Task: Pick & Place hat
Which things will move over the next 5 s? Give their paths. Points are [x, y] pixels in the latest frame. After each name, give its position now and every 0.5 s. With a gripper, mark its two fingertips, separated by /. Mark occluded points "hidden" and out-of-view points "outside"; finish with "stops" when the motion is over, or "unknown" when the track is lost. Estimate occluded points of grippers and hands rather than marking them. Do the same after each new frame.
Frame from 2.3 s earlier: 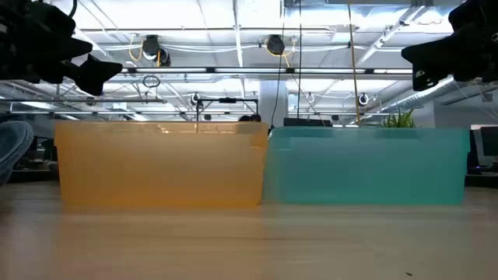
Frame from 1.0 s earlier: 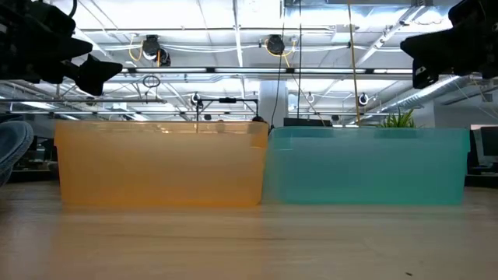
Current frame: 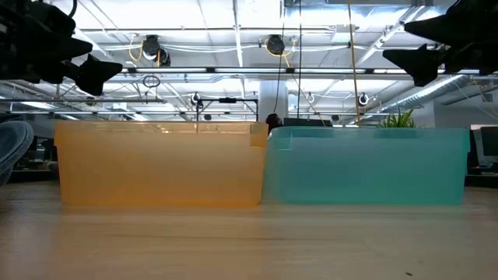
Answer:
robot's right gripper: [405, 33]/[385, 56] outside/[376, 12] outside outside outside outside outside outside outside [333, 12]/outside [321, 38]/[323, 19]

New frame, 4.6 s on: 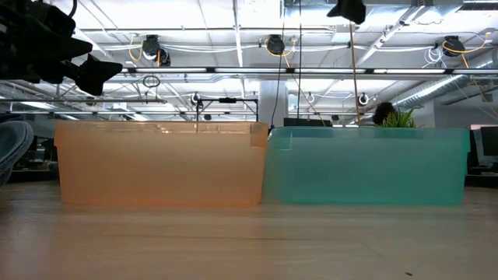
robot's right gripper: [327, 15]/outside [323, 47]/[325, 29] [326, 77]/[326, 66] [326, 92]/[324, 88] [327, 91]/[323, 96] [336, 100]/[332, 105] [341, 135]/[334, 133] [348, 152]/[341, 149] [348, 167]/[339, 159] [343, 168]/[339, 163] [341, 165]/[341, 165]

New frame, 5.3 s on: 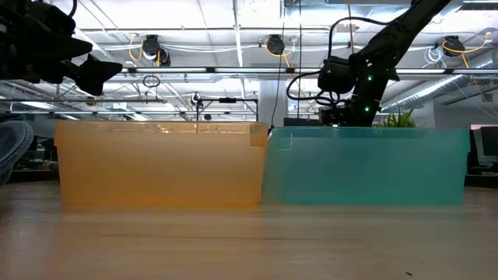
black baseball cap: hidden hidden [317, 116] [308, 82] [296, 57] [289, 48] [277, 35] [275, 24] [279, 14] [282, 0] [281, 0]
robot's left gripper: [123, 68]/[93, 48] [123, 68]/[93, 48] [123, 68]/[93, 48] [123, 68]/[93, 48] [123, 68]/[93, 48] [123, 68]/[93, 48] [123, 68]/[93, 48] [123, 68]/[93, 47] [123, 67]/[93, 48] [126, 72]/[102, 50] [131, 65]/[112, 45]
robot's right gripper: [342, 165]/[342, 165] [338, 147]/[338, 147] [333, 112]/[333, 112] [329, 81]/[329, 81] [320, 59]/[320, 59] [314, 54]/[314, 54] [303, 29]/[303, 29] [302, 19]/[302, 19] [313, 1]/[313, 1] outside outside

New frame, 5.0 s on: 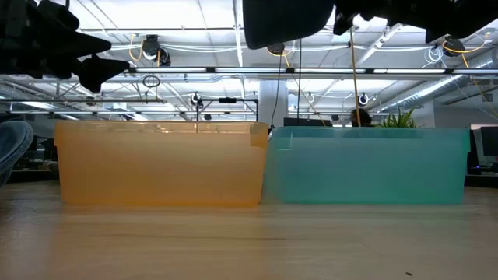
black baseball cap: [281, 0] [274, 0] hidden hidden [210, 0] [207, 2] [203, 7] [202, 9] [197, 8] [172, 8] [145, 7]
robot's left gripper: [131, 65]/[112, 45] [138, 25]/[122, 1] outside outside outside outside outside outside outside outside outside
robot's right gripper: outside outside outside outside outside outside outside outside outside outside/[254, 10] outside

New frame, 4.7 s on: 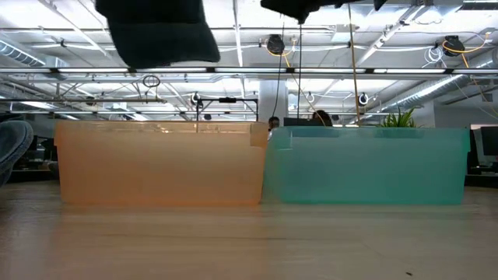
black baseball cap: [158, 8] [145, 13] [171, 47] [192, 77] [205, 103] [208, 123] [212, 130] [215, 139] [216, 142] [214, 144] [210, 147]
robot's left gripper: outside outside outside [212, 23]/[210, 23] [220, 55]/[219, 55] [222, 89]/[221, 88] [225, 90]/[223, 90] [225, 84]/[220, 80] [216, 71]/[212, 62] [212, 91]/[209, 84] [214, 113]/[212, 112]
robot's right gripper: outside/[263, 2] outside stops

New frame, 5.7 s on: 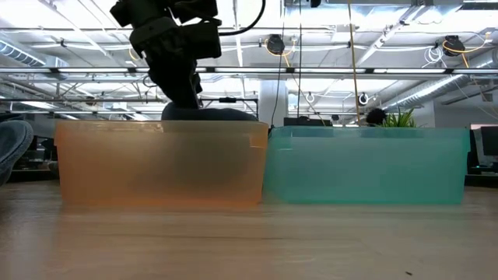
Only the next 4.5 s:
black baseball cap: [204, 152] [200, 156] [188, 160] [164, 163] [158, 165] stops
orange plastic bin: [161, 164] [161, 164] [148, 164] [126, 163] [142, 163] stops
robot's left gripper: [200, 117]/[200, 116] [192, 137]/[191, 136] [173, 149]/[173, 148] [176, 149]/[176, 148] [166, 151]/[166, 151] [176, 137]/[175, 137] [183, 68]/[181, 65] [161, 28]/[152, 6] [127, 26]/outside [120, 36]/[95, 1]

